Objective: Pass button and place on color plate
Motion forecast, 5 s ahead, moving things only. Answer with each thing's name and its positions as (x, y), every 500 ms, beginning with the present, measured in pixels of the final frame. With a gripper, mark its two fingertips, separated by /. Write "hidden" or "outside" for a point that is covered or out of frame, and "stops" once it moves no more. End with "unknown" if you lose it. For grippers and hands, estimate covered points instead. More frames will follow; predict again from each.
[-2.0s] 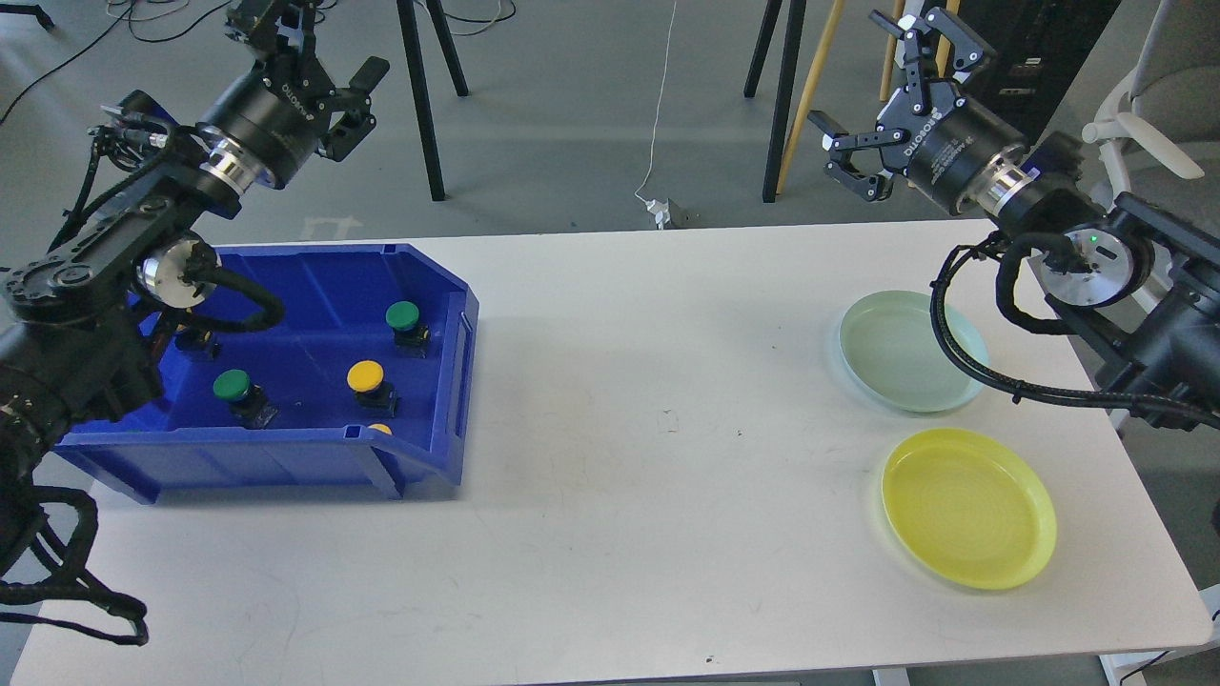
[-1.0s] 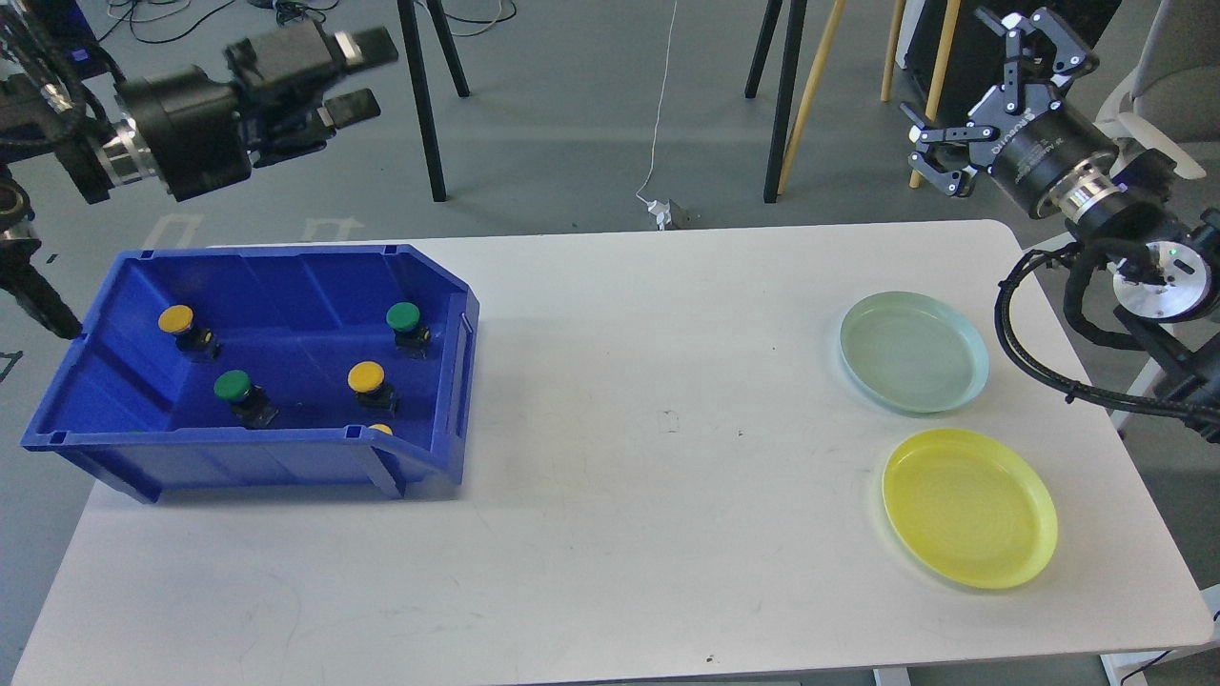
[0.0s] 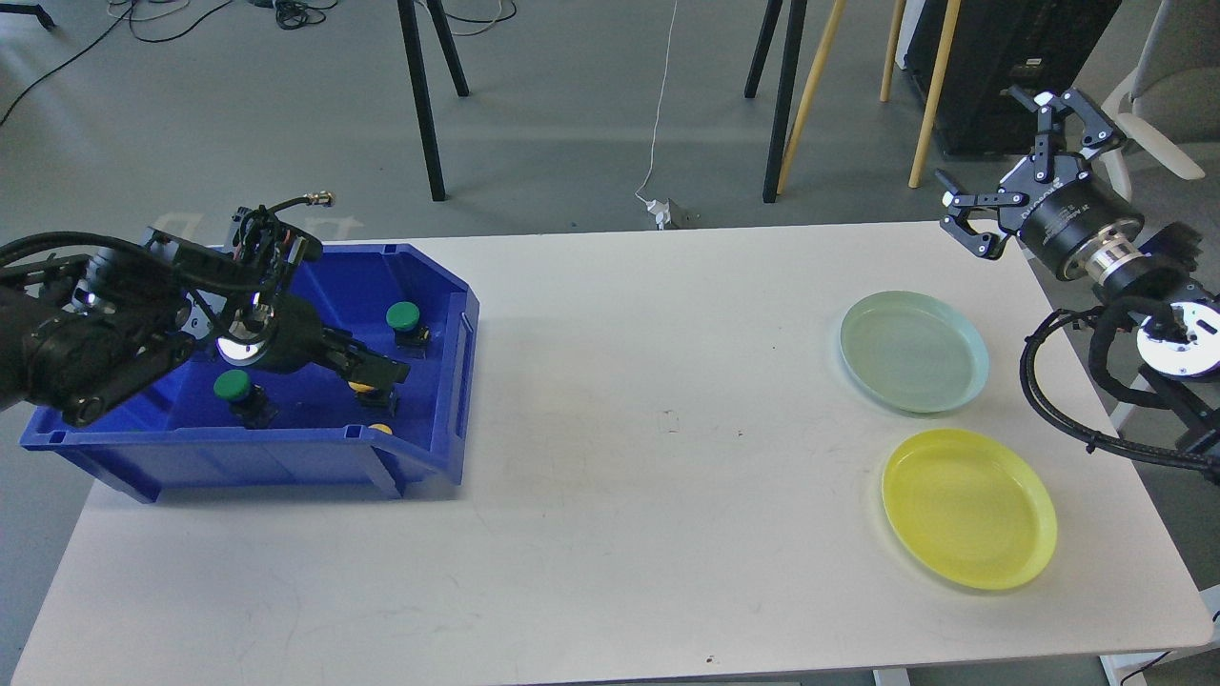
yellow push button: (372, 387) (372, 387) (379, 387) (360, 326) (559, 122) (689, 182) (693, 187) (692, 187) (691, 188) (687, 193) (716, 197)
robot's left gripper: (394, 372)/(338, 343) (395, 386)/(353, 366) (373, 390)/(368, 388) (353, 331)/(351, 330) (509, 118)/(508, 119) (672, 187)/(672, 191) (676, 193)/(675, 197) (672, 191)/(672, 195) (673, 191)/(672, 196) (667, 173)/(665, 218) (662, 162)/(659, 225)
robot's right gripper: (1013, 89)/(942, 165) (1012, 99)/(942, 174) (1012, 103)/(942, 178) (1013, 106)/(943, 181) (950, 112)/(906, 195) (834, 162)/(794, 247) (728, 149)/(701, 239) (730, 145)/(706, 224) (701, 166)/(688, 210) (696, 181)/(694, 187) (695, 181)/(694, 184)

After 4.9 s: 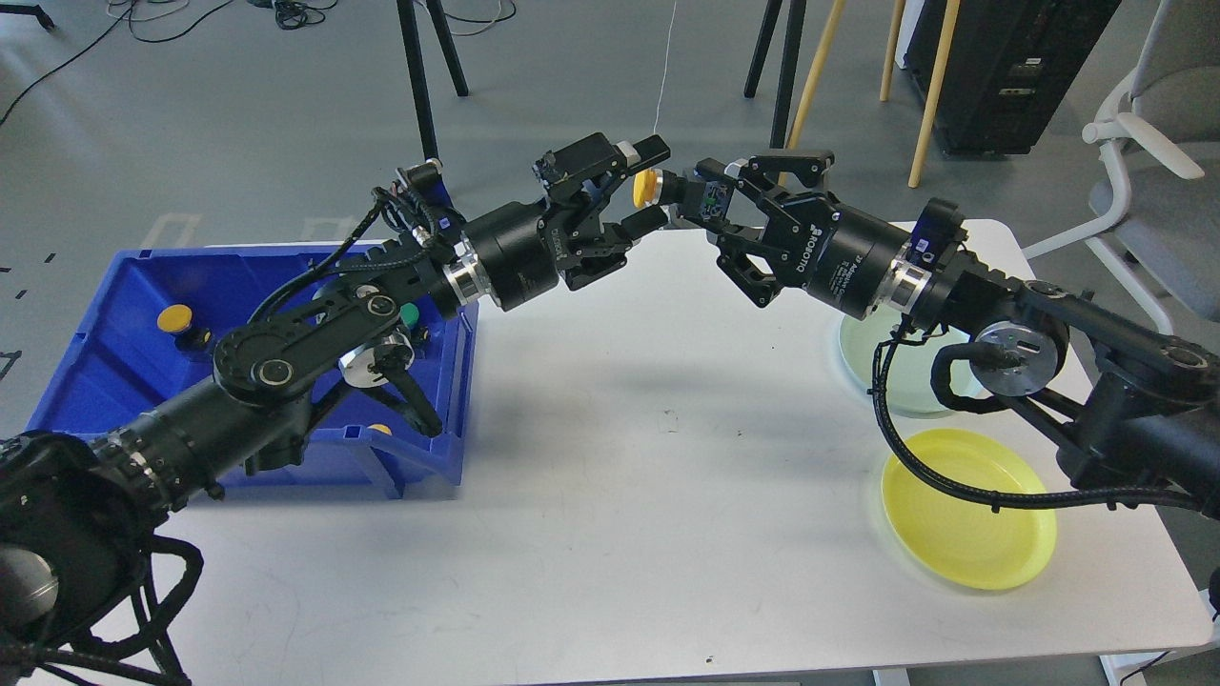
yellow push button: (682, 194) (867, 211) (991, 435) (966, 482) (969, 496) stops
green push button: (242, 398) (242, 398) (242, 398) (242, 398) (242, 398) (242, 398) (244, 398) (249, 397) (256, 387) (262, 387) (268, 385)
robot's left gripper: (662, 162)/(660, 225) (661, 161)/(658, 224) (546, 49)/(541, 115) (378, 220)/(325, 222) (292, 308)/(231, 290) (271, 359)/(209, 334) (258, 405)/(203, 383) (238, 403)/(214, 394) (257, 395)/(206, 376) (260, 392)/(211, 375) (242, 385)/(234, 382)
robot's right gripper: (692, 184)/(691, 188) (894, 226)/(893, 227) (999, 438)/(985, 444) (1028, 464)/(948, 491) (1023, 241)/(940, 300) (900, 176)/(844, 253) (890, 204)/(836, 279) (891, 219)/(837, 293) (894, 230)/(840, 303) stops

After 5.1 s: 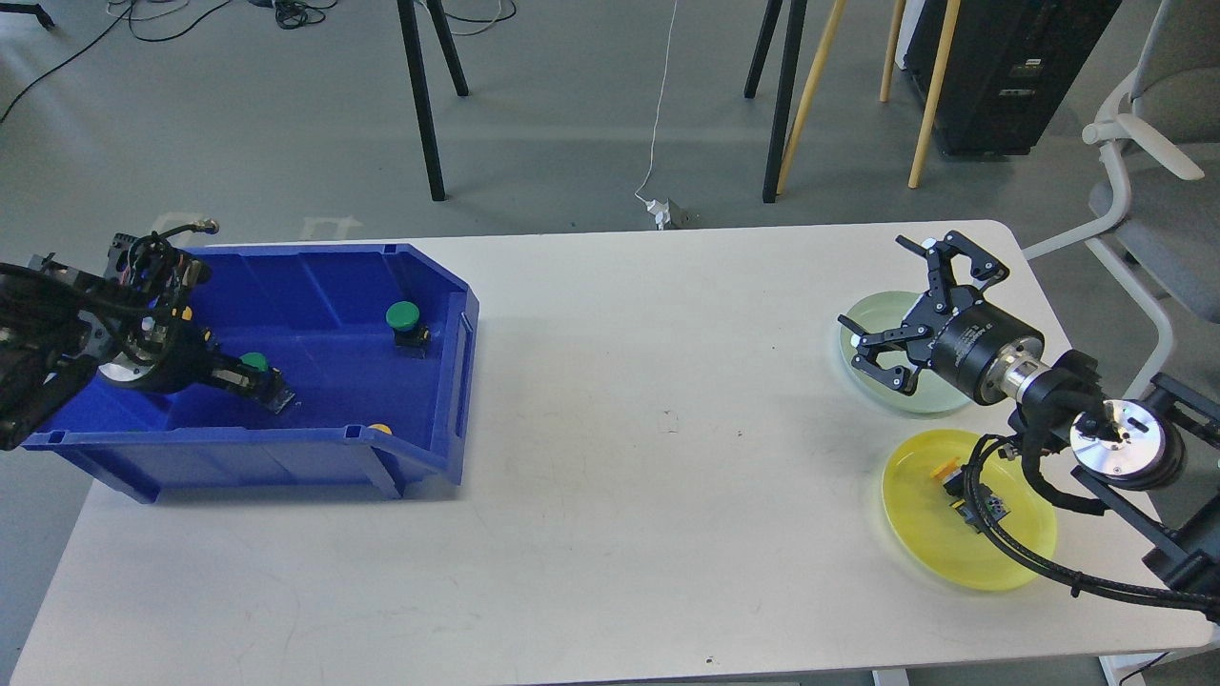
green push button: (269, 385) (411, 214) (642, 185) (678, 191) (686, 194) (679, 189) (673, 183) (672, 175) (716, 178) (889, 213) (899, 279)
robot's left gripper: (247, 375)/(239, 372) (383, 213)/(377, 213) (615, 195)/(611, 199) (651, 202)/(648, 207) (658, 207)/(655, 213) (655, 204)/(652, 211) (648, 200)/(645, 207) (646, 201)/(642, 210) (634, 182)/(621, 223) (623, 174)/(610, 226) (625, 173)/(611, 229)
robot's right gripper: (898, 239)/(844, 311) (913, 220)/(865, 301) (879, 188)/(844, 273) (753, 174)/(731, 253) (731, 150)/(706, 229) (715, 144)/(692, 218) (695, 167)/(691, 183) (693, 182)/(692, 185) (720, 165)/(719, 166) (923, 235)/(923, 236) (973, 317)/(922, 373)

